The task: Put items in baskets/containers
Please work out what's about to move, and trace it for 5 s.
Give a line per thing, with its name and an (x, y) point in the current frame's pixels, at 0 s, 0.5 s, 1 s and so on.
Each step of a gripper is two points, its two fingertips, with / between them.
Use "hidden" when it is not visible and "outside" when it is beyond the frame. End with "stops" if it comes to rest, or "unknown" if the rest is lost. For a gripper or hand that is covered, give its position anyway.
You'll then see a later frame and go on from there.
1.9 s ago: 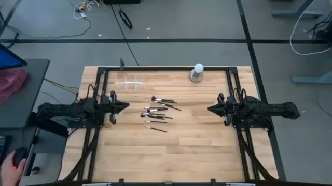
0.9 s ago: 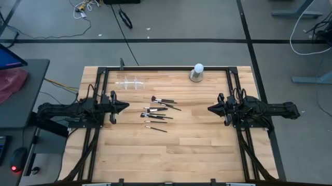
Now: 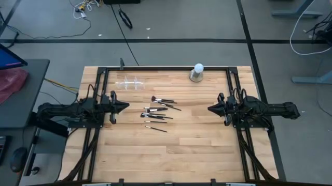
wide black makeup brush: (157, 110) (157, 110) (157, 110) (157, 110) (157, 110) (157, 110) (159, 109) (159, 109) (153, 113) (149, 114) (150, 113)
robot's left gripper: (129, 104)/(129, 105) (129, 104)/(129, 105) (129, 104)/(129, 105) (129, 104)/(129, 105) (129, 104)/(129, 105) (129, 104)/(129, 105) (129, 104)/(129, 105) (129, 105)/(129, 106) (130, 112)/(130, 113) (137, 114)/(137, 115) (150, 109)/(150, 118)
robot's right gripper: (209, 109)/(208, 108) (210, 100)/(210, 99) (196, 102)/(196, 101) (172, 111)/(173, 106) (163, 110)/(164, 106) (164, 111)/(165, 108) (166, 110)/(166, 109) (167, 110)/(167, 109) (158, 115)/(158, 114) (156, 116)/(156, 115) (156, 114)/(155, 113)

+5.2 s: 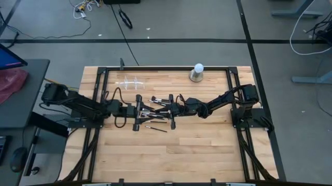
wide black makeup brush: (150, 113) (147, 105) (143, 98) (139, 91) (134, 84) (129, 78) (131, 78) (132, 78) stops
robot's left gripper: (155, 109)/(154, 118) (155, 112)/(154, 114) (154, 108)/(154, 110) (134, 79)/(135, 80) (131, 74)/(132, 75) (134, 78)/(135, 78) (132, 79)/(135, 80) (126, 71)/(131, 74) (144, 92)/(146, 98) (142, 105)/(143, 111) (142, 109)/(142, 115)
robot's right gripper: (155, 113)/(155, 112) (159, 113)/(159, 112) (159, 112)/(160, 108) (161, 111)/(162, 106) (161, 111)/(162, 107) (161, 112)/(162, 107) (161, 112)/(162, 107) (161, 112)/(162, 107) (166, 111)/(168, 107) (168, 120)/(169, 115) (168, 119)/(168, 117)

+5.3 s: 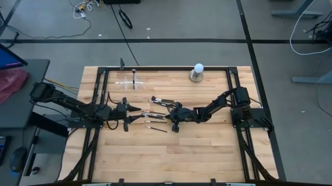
long thin makeup brush: (161, 116) (166, 118) (167, 120) (161, 123) (161, 123) (160, 123) (143, 103) (136, 94) (128, 85) (122, 78) (122, 80)
robot's left gripper: (142, 110)/(142, 116) (142, 113)/(142, 120) (145, 119)/(144, 126) (157, 123)/(155, 130) (162, 124)/(161, 127) (160, 124)/(160, 125) (145, 101)/(145, 102) (126, 77)/(126, 77) (120, 73)/(120, 73) (122, 77)/(123, 78) (119, 75)/(122, 77)
robot's right gripper: (168, 118)/(168, 118) (170, 119)/(170, 119) (169, 121)/(169, 121) (164, 125)/(164, 125) (164, 125)/(164, 125) (164, 125)/(164, 123) (168, 124)/(168, 118) stops

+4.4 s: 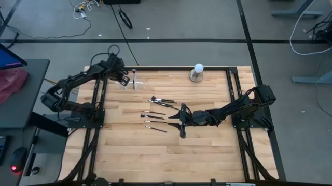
robot's left gripper: (121, 77)/(122, 77) (120, 76)/(123, 78) (122, 74)/(125, 77) (142, 102)/(143, 106) (143, 110)/(145, 114) (145, 113)/(146, 117) (143, 118)/(144, 122) (143, 119)/(143, 123) (140, 127)/(140, 131) (144, 129)/(143, 134) (154, 131)/(153, 139)
robot's right gripper: (168, 123)/(168, 118) (168, 123)/(168, 118) (168, 124)/(168, 118) (168, 124)/(168, 119) (161, 124)/(162, 119) (155, 130)/(155, 125) (155, 131)/(156, 127) (155, 129)/(155, 129) (158, 130)/(158, 130) (158, 131)/(158, 131) (154, 135)/(154, 135)

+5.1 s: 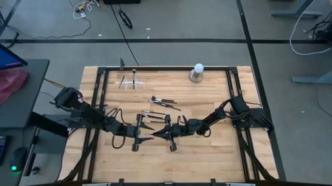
small thin makeup brush: (157, 134) (157, 136) (149, 121) (142, 90) hidden (138, 79) (137, 83) hidden hidden hidden hidden
robot's left gripper: (155, 131)/(154, 139) (153, 138)/(153, 139) (148, 119)/(148, 120) (140, 84)/(141, 85) (140, 75)/(140, 76) (139, 76)/(140, 77) (140, 77)/(141, 78) (140, 74)/(142, 77) (140, 89)/(140, 89) (140, 86)/(140, 86) (146, 94)/(146, 94)
robot's right gripper: (154, 136)/(154, 135) (154, 137)/(154, 137) (166, 123)/(167, 120) (171, 125)/(172, 122) stops

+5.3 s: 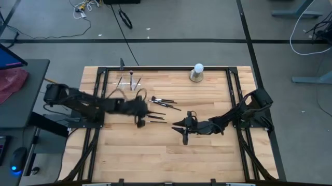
fine-tipped black makeup brush: (158, 104) (158, 104) (158, 104) (159, 103) (159, 101) (158, 103) (158, 106) (157, 107) (157, 108) (157, 110) (157, 118)
robot's left gripper: (151, 113)/(151, 114) (143, 123)/(143, 123) (142, 122)/(142, 122) (142, 122)/(142, 122) (142, 122)/(142, 122) (142, 122)/(142, 122) (142, 122)/(142, 122) (142, 122)/(142, 122) (142, 122)/(142, 122) (141, 126)/(141, 126) (142, 127)/(142, 128)
robot's right gripper: (171, 128)/(172, 125) (156, 120)/(157, 116) (158, 108)/(159, 103) (155, 107)/(157, 103) (157, 102)/(159, 98) (158, 106)/(158, 103) (157, 109)/(158, 105) (155, 110)/(156, 106) (157, 109)/(157, 109) (154, 109)/(154, 109) (155, 118)/(155, 118)

